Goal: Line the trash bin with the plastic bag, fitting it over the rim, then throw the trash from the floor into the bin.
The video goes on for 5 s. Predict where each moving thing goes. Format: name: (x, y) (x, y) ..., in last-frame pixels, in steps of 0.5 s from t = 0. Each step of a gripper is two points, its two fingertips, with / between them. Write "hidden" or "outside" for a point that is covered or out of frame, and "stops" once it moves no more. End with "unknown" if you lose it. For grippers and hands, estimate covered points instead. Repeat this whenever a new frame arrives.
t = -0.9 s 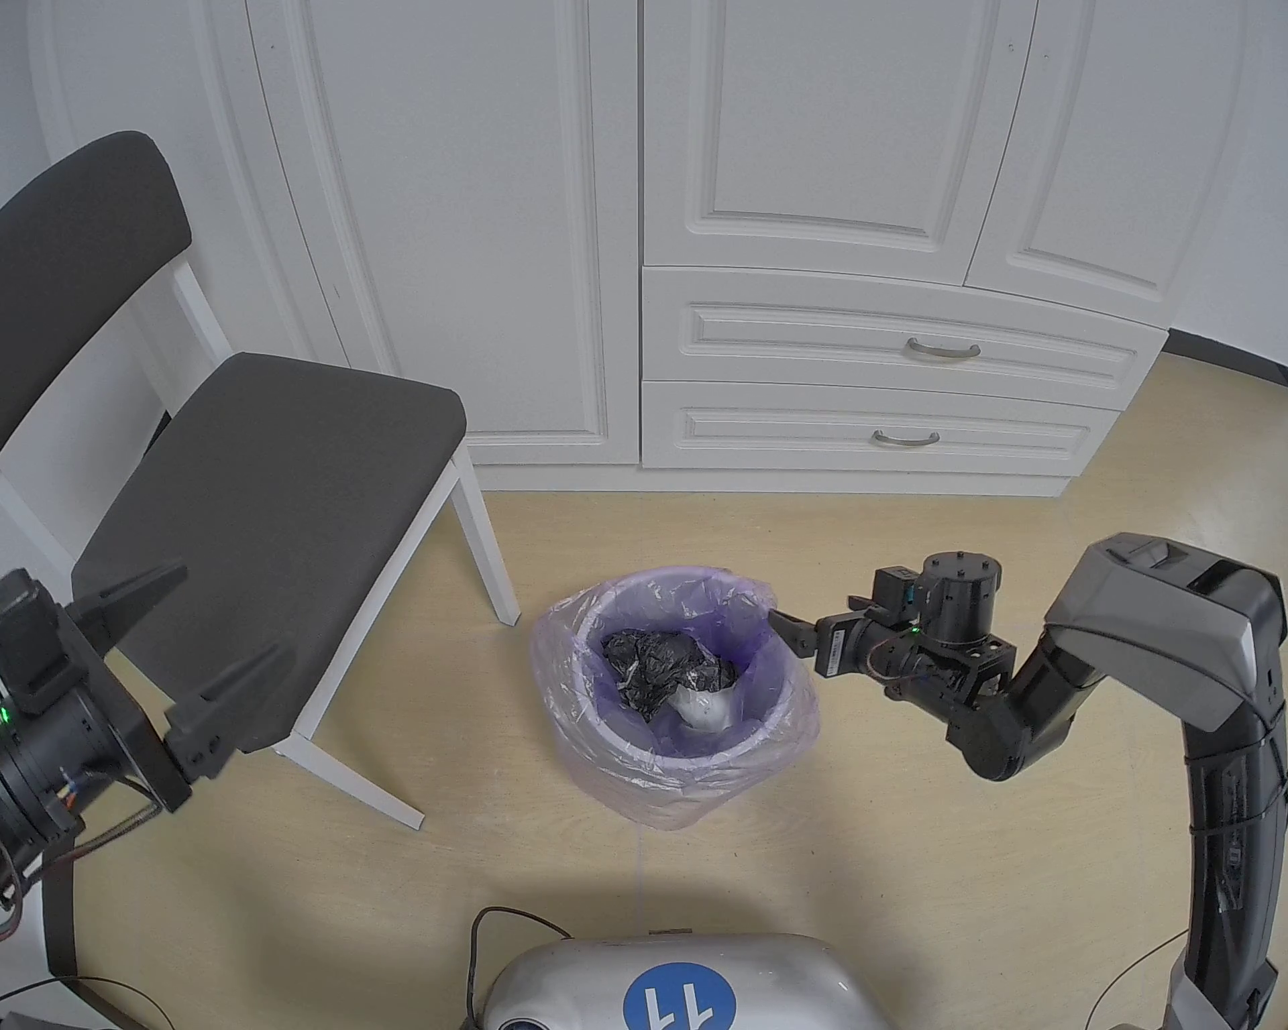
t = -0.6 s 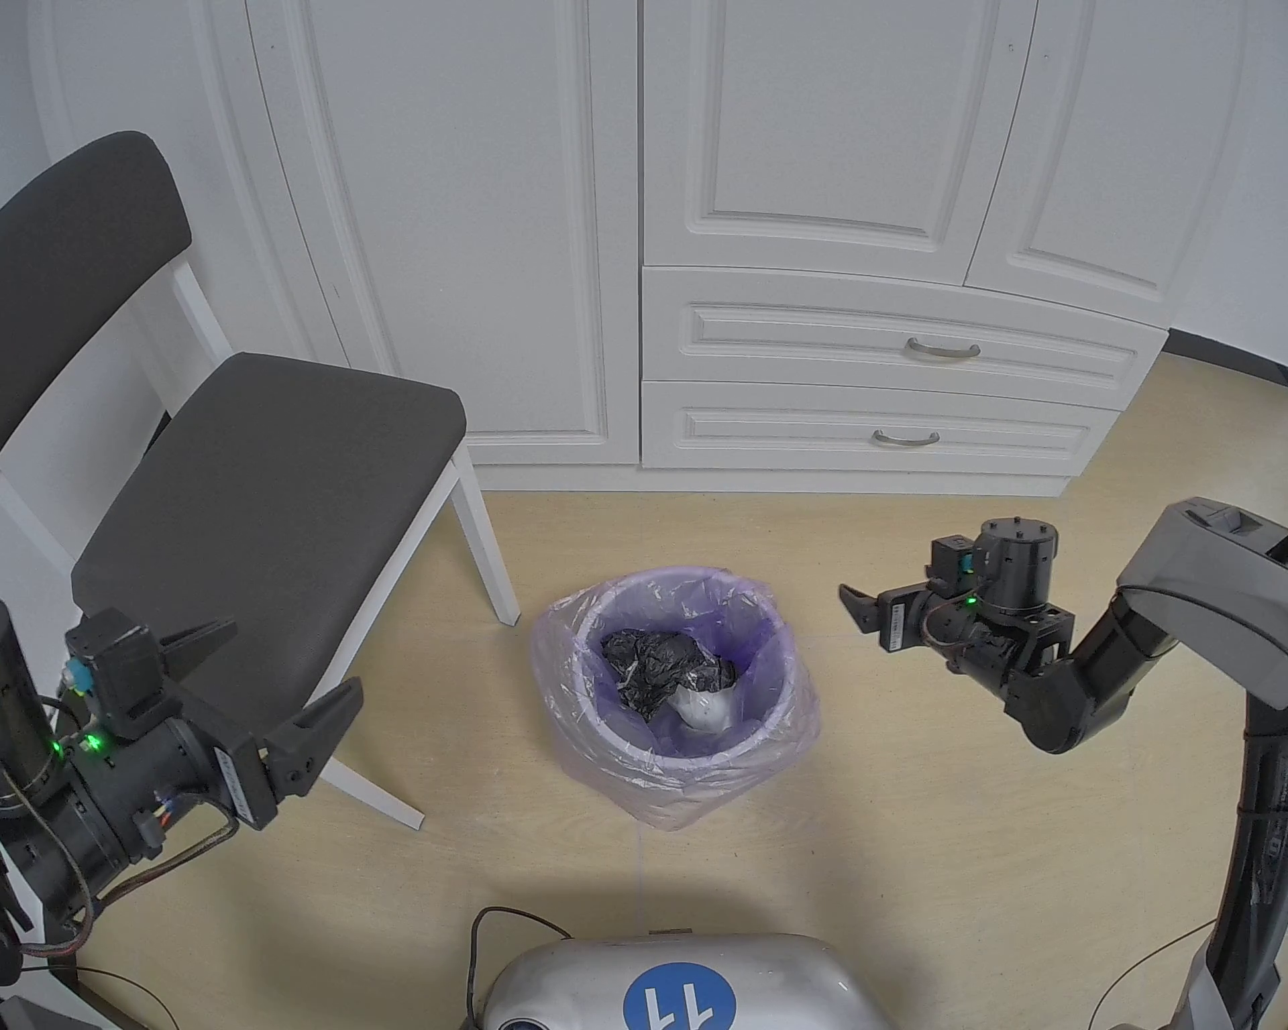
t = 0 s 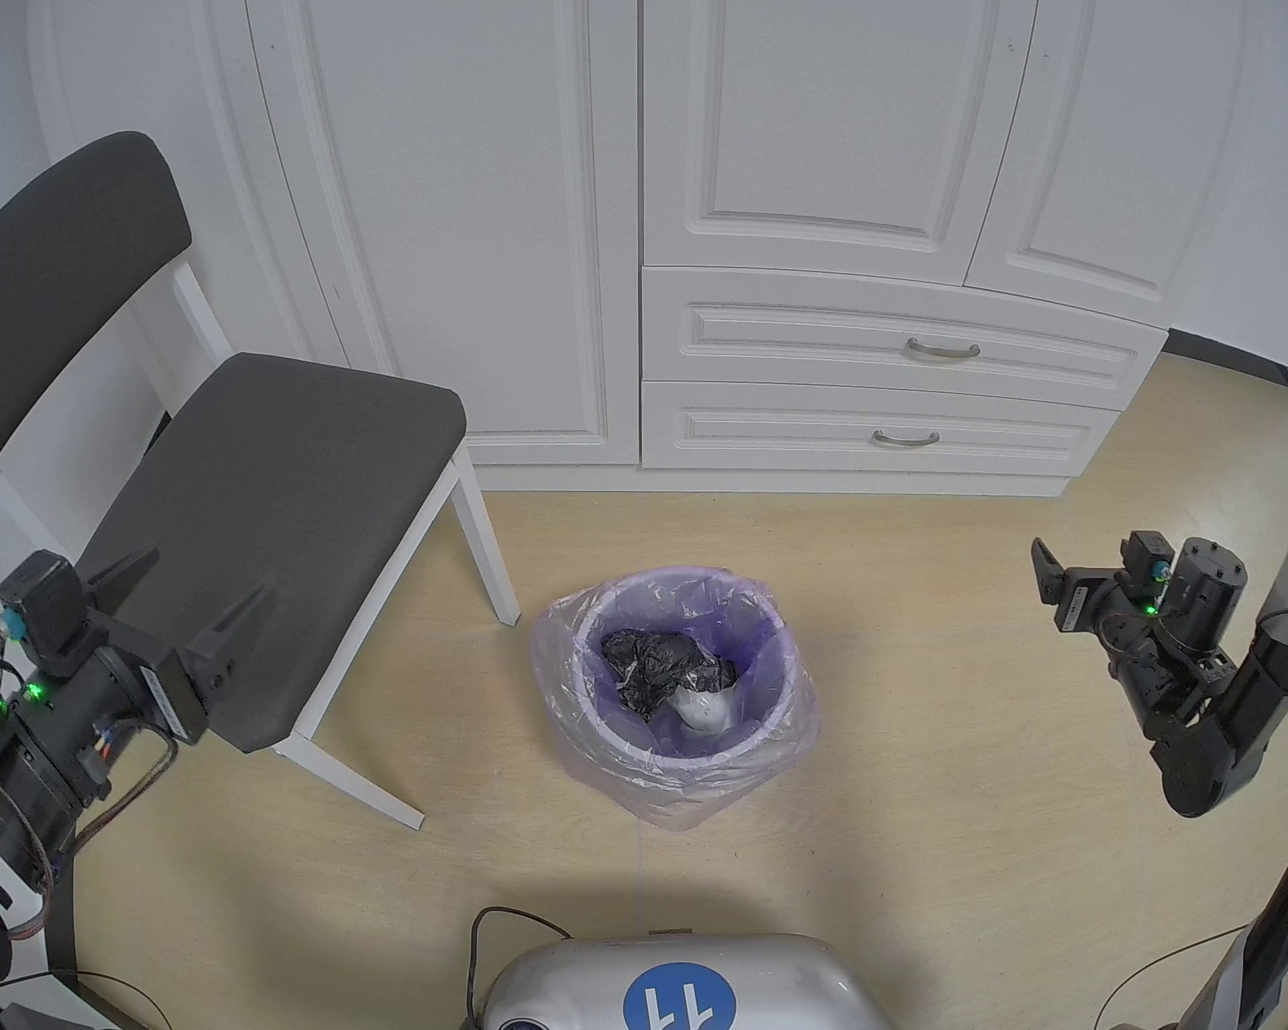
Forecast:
robot's left gripper: (154, 554)/(267, 585) (121, 493)/(223, 487) (174, 490)/(275, 476) (160, 495)/(262, 486) (128, 495)/(235, 495) (79, 401)/(187, 388) (33, 337)/(136, 308) outside/(7, 235) outside stops
robot's right gripper: (1037, 545)/(1120, 546) (1003, 572)/(1086, 575) (985, 513)/(1070, 535) (979, 509)/(1071, 515) (1066, 514)/(1150, 500) (1185, 410)/(1259, 412) (1248, 374)/outside outside outside stops

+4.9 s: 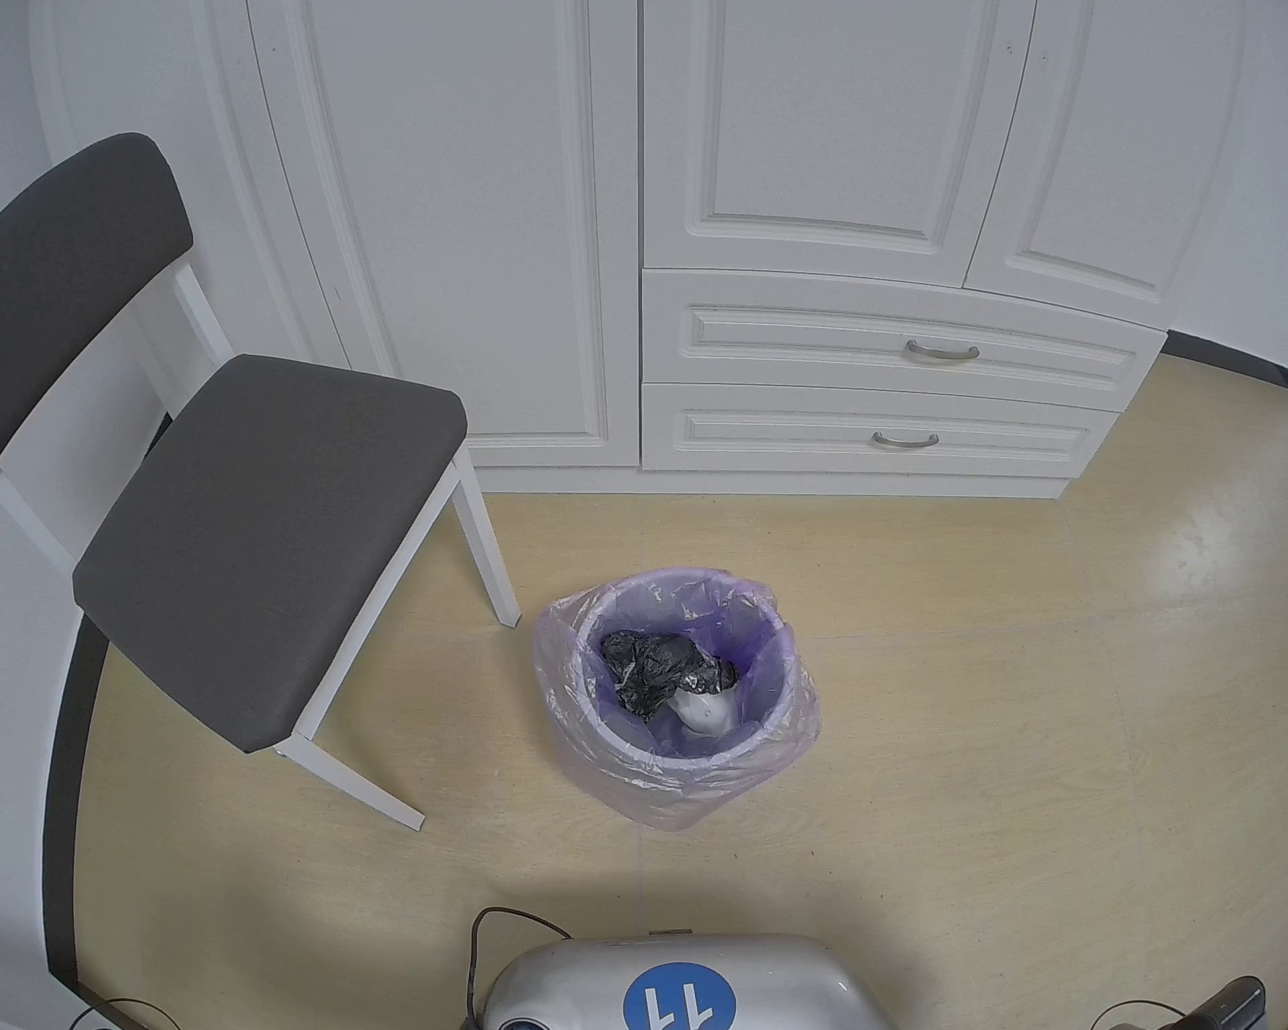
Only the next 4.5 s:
robot's left gripper: outside outside outside outside/(25, 821) (47, 863)/(136, 902) (56, 866)/(149, 913) stops
robot's right gripper: outside outside outside outside outside (1228, 848)/outside (1202, 872)/(1271, 829) stops

